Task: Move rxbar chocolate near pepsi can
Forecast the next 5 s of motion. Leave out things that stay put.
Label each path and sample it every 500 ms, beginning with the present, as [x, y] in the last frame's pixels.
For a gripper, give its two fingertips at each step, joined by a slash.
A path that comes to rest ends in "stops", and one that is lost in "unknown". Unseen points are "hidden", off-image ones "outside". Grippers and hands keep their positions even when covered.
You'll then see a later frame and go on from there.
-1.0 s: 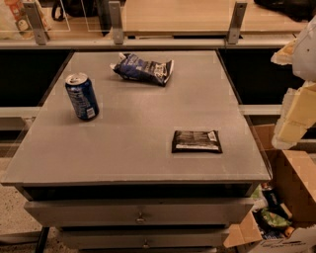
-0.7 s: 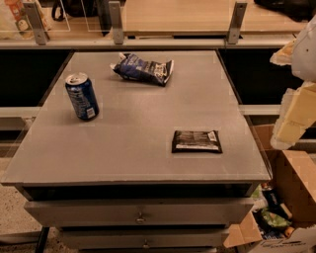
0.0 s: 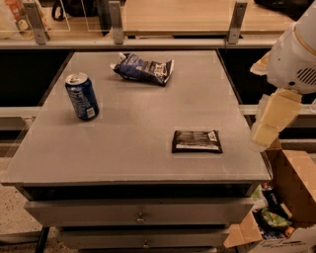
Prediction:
dark chocolate rxbar: [197, 142] [197, 142] [197, 142] [197, 142] [197, 142] [197, 142] [196, 146] [192, 147] [187, 139] [171, 123] [156, 113]
robot gripper with yellow fingers: [256, 148]/[252, 71] [234, 159]/[234, 87] [216, 171]/[215, 101] [209, 174]/[206, 107] [205, 172]/[201, 115] [202, 167]/[199, 122] [202, 161]/[200, 130] [201, 156]/[198, 133] [195, 148]/[192, 126] [179, 131]/[178, 111] [162, 121]/[162, 101]

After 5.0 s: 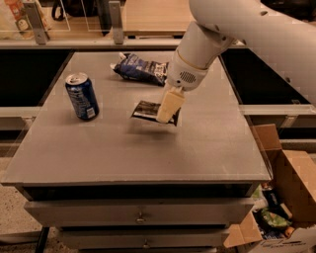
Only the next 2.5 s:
dark chocolate rxbar: [156, 113] [142, 113] [127, 113] [124, 114] [121, 115] [119, 116]
robot gripper with yellow fingers: [162, 121]/[162, 101] [146, 121]/[148, 102] [129, 122]/[133, 103] [125, 121]/[129, 103] [122, 121]/[126, 104] [119, 121]/[123, 104]

